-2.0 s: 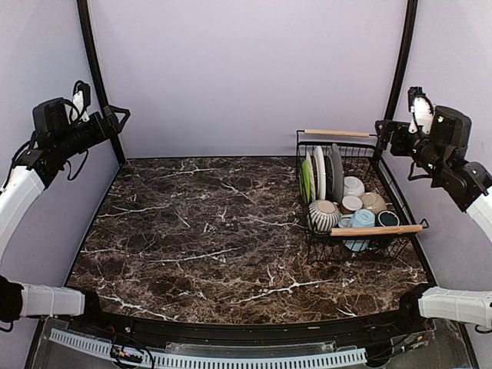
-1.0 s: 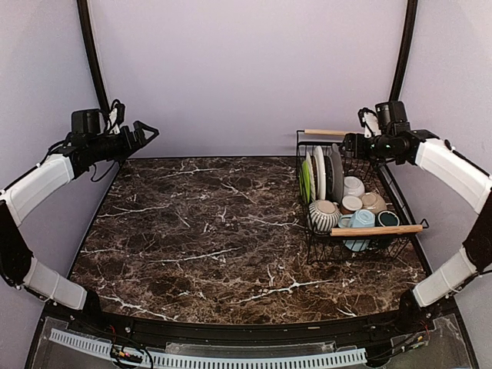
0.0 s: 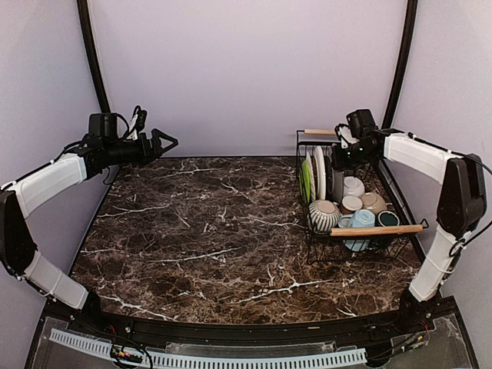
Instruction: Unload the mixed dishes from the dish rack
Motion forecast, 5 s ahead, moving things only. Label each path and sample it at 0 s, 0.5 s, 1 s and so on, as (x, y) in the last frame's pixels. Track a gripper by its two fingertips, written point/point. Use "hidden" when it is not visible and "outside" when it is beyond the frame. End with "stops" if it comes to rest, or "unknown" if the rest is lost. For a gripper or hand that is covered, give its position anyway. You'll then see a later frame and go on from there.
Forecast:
gray reindeer plate: (336, 174) (337, 173) (338, 153) (337, 135) (264, 123) (234, 156) (221, 176) (223, 179) (204, 178) (165, 172) (142, 180)
robot's left gripper: (162, 153)/(177, 143) (163, 154)/(178, 144) (165, 159)/(181, 149) (166, 161)/(181, 149) (164, 157)/(177, 144) (174, 166)/(182, 147) (193, 179)/(201, 168) (199, 184)/(203, 181) (196, 181)/(197, 180) (141, 176)/(142, 174) (126, 188)/(126, 186)
robot's right gripper: (332, 165)/(334, 165) (334, 162)/(335, 162) (344, 142)/(344, 143) (340, 129)/(341, 128) (270, 133)/(270, 132) (236, 185)/(236, 184) (227, 193)/(227, 192) (225, 196)/(225, 195) (221, 211)/(223, 188) (239, 174)/(260, 146) (291, 133)/(316, 132)

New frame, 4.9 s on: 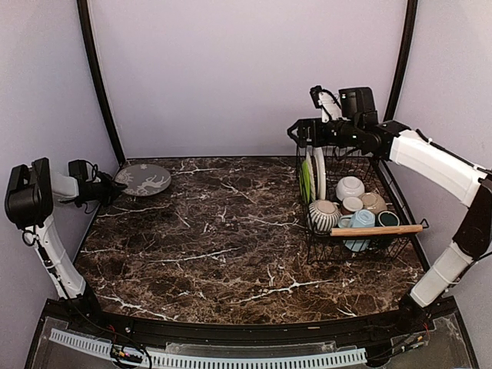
black-and-white striped plate: (320, 175) (320, 175) (320, 175) (320, 175) (320, 175) (320, 175) (321, 175) (327, 185) (330, 188) (326, 147) (283, 137)
yellow woven-pattern plate: (311, 178) (311, 178) (311, 178) (311, 178) (311, 178) (311, 178) (311, 178) (316, 189) (319, 193) (318, 197) (318, 198)
green plate: (305, 182) (305, 182) (305, 182) (305, 182) (305, 182) (305, 182) (306, 182) (310, 192) (312, 197) (312, 202) (312, 202)
black wire dish rack: (354, 199) (354, 199) (354, 199) (354, 199) (354, 199) (354, 199) (354, 199) (361, 209) (363, 213) stops
robot's left gripper: (126, 188)/(126, 186) (127, 193)/(127, 191) (117, 205)/(125, 188) (123, 181)/(136, 163) (177, 176)/(196, 169) (187, 185)/(207, 182) (186, 185)/(206, 181) (187, 186)/(207, 182) (193, 155)/(212, 148) (199, 169)/(216, 161) (204, 171)/(218, 161)
robot's right gripper: (287, 133)/(313, 130) (296, 141)/(320, 143) (317, 149)/(344, 153) (326, 156)/(351, 158) (317, 165)/(331, 166) (317, 168)/(323, 168) (317, 167)/(319, 167) (324, 175)/(326, 175) (327, 177)/(329, 177) (325, 147)/(327, 146) (294, 145)/(296, 143)

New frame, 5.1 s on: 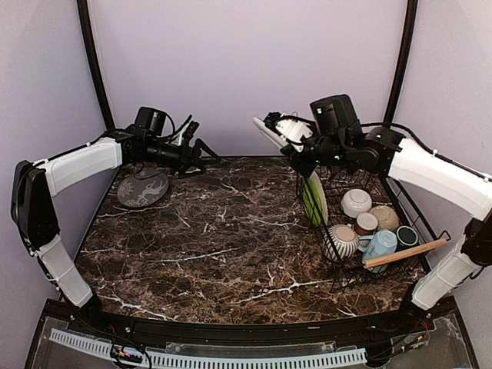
black-and-white striped plate: (275, 137) (233, 161) (223, 170) (218, 175) (204, 175) (143, 171) (132, 179) (137, 182) (138, 186) stops
robot's left gripper: (204, 171)/(218, 160) (196, 169)/(206, 152) (200, 176)/(208, 164) (200, 179)/(203, 175) (186, 175)/(188, 172) (120, 170)/(122, 167) (113, 181)/(114, 179) (119, 185)/(120, 182) (116, 193)/(128, 178) (116, 194)/(133, 180) (111, 188)/(130, 176)
robot's right gripper: (283, 150)/(285, 148) (243, 184)/(243, 182) (230, 186)/(231, 184) (223, 196)/(223, 192) (216, 206)/(224, 174) (236, 178)/(256, 146) (278, 145)/(306, 133) (285, 140)/(311, 133) (290, 144)/(317, 139) (299, 158)/(327, 157) (303, 153)/(331, 153)

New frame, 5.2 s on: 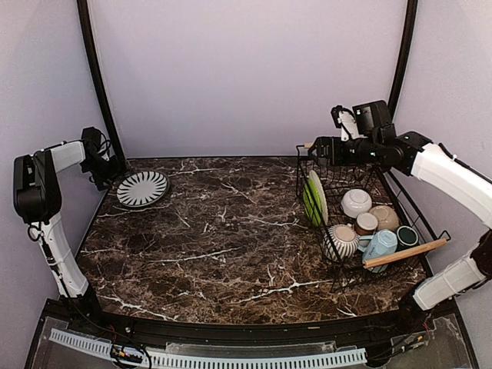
yellow woven-pattern plate: (318, 198) (318, 198) (319, 195) (321, 190) (325, 184) (332, 174) hidden (254, 175) (246, 183) (228, 180) (166, 164)
robot's left gripper: (113, 186)/(132, 173) (147, 170)/(166, 158) (166, 173)/(186, 164) (168, 174)/(188, 166) (170, 172)/(189, 163) (175, 169)/(192, 158) (195, 170)/(204, 153) (220, 180)/(225, 163) (223, 187)/(225, 185) (214, 181)/(215, 180) (146, 163)/(147, 161)
robot's right gripper: (310, 153)/(337, 153) (313, 175)/(328, 175) (312, 179)/(314, 179) (313, 172)/(314, 172) (321, 165)/(322, 165) (325, 160)/(326, 160) (277, 157)/(277, 156) (239, 188)/(240, 187) (229, 199)/(229, 197) (228, 212)/(237, 177) (251, 166)/(276, 142)

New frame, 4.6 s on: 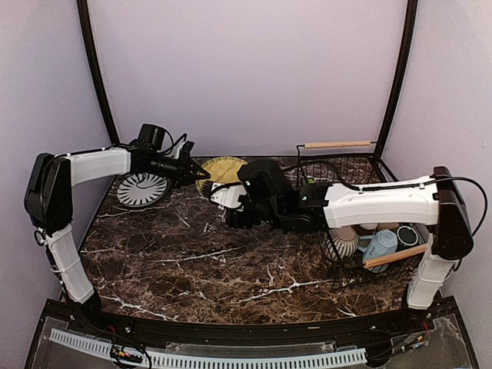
yellow woven-pattern plate: (224, 178) (156, 162) (151, 170) (147, 178) (144, 184) stops
green plate: (312, 202) (312, 202) (312, 202) (312, 202) (312, 202) (312, 202) (312, 202) (312, 202) (320, 189) (310, 163) hidden
robot's left gripper: (207, 178)/(208, 176) (139, 163)/(140, 162) (122, 176)/(123, 174) (127, 186)/(128, 185) (127, 197)/(135, 185) (111, 183)/(124, 167) (138, 174)/(154, 162) (163, 177)/(181, 169) (172, 178)/(191, 171) (196, 186)/(209, 174) (207, 183)/(215, 168)
robot's right gripper: (229, 209)/(240, 174) (258, 159)/(285, 139) (297, 144)/(322, 143) (302, 141)/(326, 141) (304, 145)/(328, 145) (309, 162)/(336, 160) (313, 180)/(328, 179) (313, 190)/(320, 190) (313, 181)/(314, 181) (320, 150)/(321, 150) (257, 180)/(257, 179)

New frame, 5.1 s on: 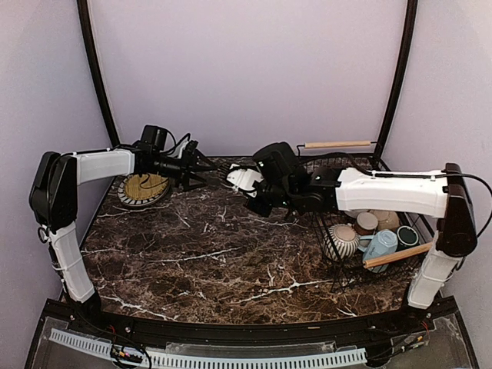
green plate: hidden (230, 179) (224, 185) (212, 183) (165, 176) (144, 175) (141, 180) (143, 184) stops
robot's left gripper: (208, 184)/(217, 168) (221, 193)/(230, 183) (224, 196)/(225, 195) (210, 191)/(211, 190) (152, 176)/(153, 175) (127, 179)/(129, 177) (131, 186)/(134, 181) (124, 194)/(138, 180) (120, 179)/(139, 166) (166, 135)/(191, 128) (175, 156)/(200, 154)
robot's right gripper: (245, 190)/(245, 189) (231, 196)/(231, 195) (225, 207)/(226, 205) (227, 218)/(236, 191) (236, 199)/(254, 168) (255, 171)/(282, 150) (284, 158)/(312, 154) (322, 162)/(350, 162) (344, 189)/(374, 189) (366, 225)/(397, 228) (370, 244)/(400, 248)

